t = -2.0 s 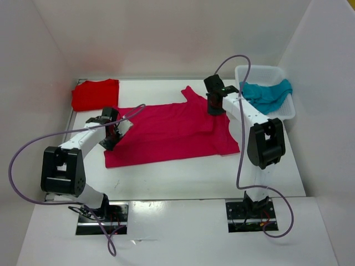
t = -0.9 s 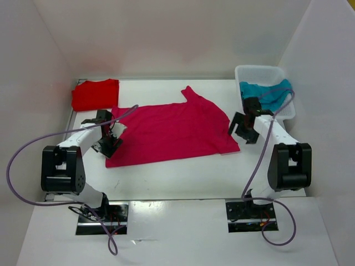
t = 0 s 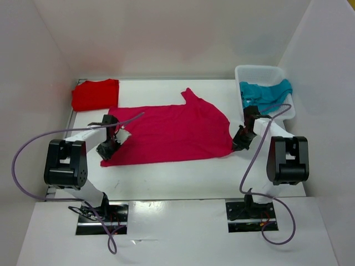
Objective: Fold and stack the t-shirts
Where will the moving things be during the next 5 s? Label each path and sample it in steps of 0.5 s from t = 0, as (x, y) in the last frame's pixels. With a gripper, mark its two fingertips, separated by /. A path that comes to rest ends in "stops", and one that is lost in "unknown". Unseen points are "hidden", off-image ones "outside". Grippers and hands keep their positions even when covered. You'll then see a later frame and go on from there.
crimson t-shirt: (172, 132) (168, 140) (164, 149) stops
robot's left gripper: (106, 160)/(106, 160) (95, 167)/(95, 167) (86, 171)/(92, 179) (82, 125)/(92, 130) (94, 121)/(104, 124) (97, 123)/(108, 125) (101, 120)/(112, 122) (106, 118)/(113, 119) (105, 118)/(113, 119) (111, 120)/(111, 120) (111, 120)/(111, 120)
robot's right gripper: (232, 150)/(232, 150) (231, 155)/(231, 155) (225, 162)/(239, 168) (201, 119)/(213, 120) (197, 119)/(208, 118) (195, 114)/(200, 113) (209, 121)/(209, 121) (209, 111)/(219, 113) (209, 108)/(217, 110) (212, 112)/(223, 114) (218, 114)/(218, 114)

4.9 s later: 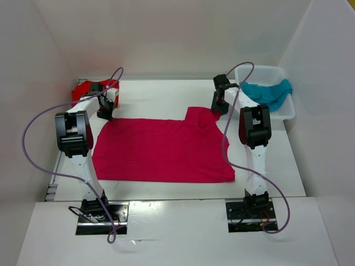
crimson t-shirt: (166, 148) (163, 150) (161, 155) (161, 159) (159, 161) (157, 160) (159, 161) stops
robot's left gripper: (111, 120)/(111, 120) (108, 118)/(108, 118) (103, 131)/(103, 131) (100, 151)/(100, 151) (97, 142)/(97, 142) (99, 126)/(99, 126) (100, 153)/(101, 154) (93, 151)/(99, 162) (103, 158)/(108, 171) (99, 160)/(100, 162) (99, 154)/(99, 154)
robot's right gripper: (215, 114)/(221, 115) (218, 115)/(218, 115) (222, 130)/(222, 130) (220, 156)/(220, 156) (221, 161)/(221, 161) (217, 155)/(217, 155) (218, 162)/(218, 162) (211, 162)/(221, 163) (207, 161)/(217, 162) (202, 159)/(215, 160) (193, 155)/(206, 155)

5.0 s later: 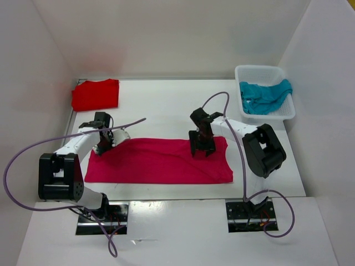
robot's left gripper: (99, 154)/(99, 154) (98, 152)/(98, 152) (93, 122)/(93, 122) (93, 139)/(93, 139) (91, 157)/(91, 157) (91, 158)/(92, 160) (82, 144)/(88, 154) (75, 136)/(89, 146) (83, 140)/(98, 147) (90, 144)/(90, 144) (84, 143)/(94, 146)
robot's right gripper: (193, 156)/(205, 156) (199, 157)/(199, 157) (197, 131)/(197, 131) (198, 142)/(198, 142) (198, 159)/(198, 159) (193, 168)/(195, 168) (189, 163)/(193, 162) (211, 129)/(222, 132) (212, 133)/(222, 137) (220, 138)/(220, 138) (212, 131)/(223, 136)

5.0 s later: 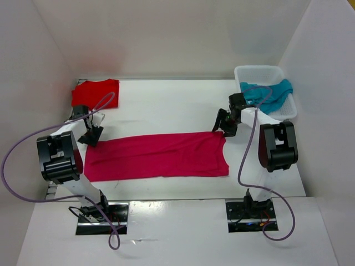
crimson t-shirt: (158, 156) (158, 156) (158, 156) (154, 154) (146, 148) (144, 138) (150, 132) stops
robot's left gripper: (84, 143)/(94, 146) (79, 142)/(92, 146) (79, 142)/(92, 147) (79, 143)/(92, 147) (73, 144)/(88, 149) (72, 149)/(87, 155) (79, 155)/(94, 160) (80, 144)/(98, 150) (79, 142)/(97, 147) stops
robot's right gripper: (212, 131)/(223, 136) (211, 145)/(226, 154) (215, 163)/(229, 176) (219, 169)/(219, 169) (210, 147)/(210, 147) (199, 106)/(202, 106) (198, 80)/(215, 81) (140, 157)/(159, 154) (123, 181)/(141, 180) (118, 178)/(136, 176) (134, 177)/(134, 177)

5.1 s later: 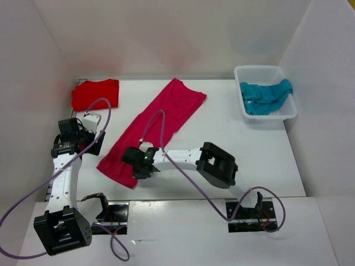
crimson t-shirt: (152, 133) (172, 136) (178, 141) (178, 141) (178, 141) (178, 141) (178, 142) (177, 142) (177, 142) (177, 135) (177, 126)
robot's left gripper: (80, 141)/(98, 147) (101, 125)/(115, 136) (146, 136)/(148, 156) (162, 169)/(150, 183) (165, 185)/(152, 192) (170, 192)/(156, 197) (164, 195)/(163, 195) (164, 195)/(155, 199) (159, 198)/(158, 198) (165, 186)/(164, 186) (160, 151)/(160, 151)
robot's right gripper: (138, 177)/(138, 177) (189, 178)/(189, 178) (192, 180)/(205, 183) (192, 176)/(205, 181) (194, 182)/(207, 187) (196, 185)/(208, 191) (196, 189)/(209, 194) (195, 192)/(207, 196) (197, 196)/(197, 196) (189, 177)/(189, 177) (198, 146)/(198, 146)

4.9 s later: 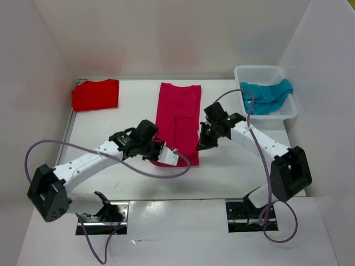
crimson t-shirt: (177, 126) (178, 123) (178, 120) stops
robot's left gripper: (161, 154)/(161, 155) (164, 133)/(164, 134) (164, 122)/(164, 122) (165, 122)/(165, 122) (162, 112)/(163, 120) (141, 101)/(145, 113) (131, 119)/(140, 128) (148, 140)/(149, 157) (153, 146)/(150, 162) (157, 146)/(154, 154) (156, 151)/(156, 151)
robot's right gripper: (197, 149)/(197, 149) (201, 132)/(201, 132) (199, 122)/(199, 122) (198, 119)/(198, 119) (200, 118)/(205, 120) (192, 114)/(198, 116) (194, 121)/(203, 123) (197, 146)/(207, 149) (194, 146)/(205, 150) (192, 150)/(203, 153) (195, 153)/(195, 153)

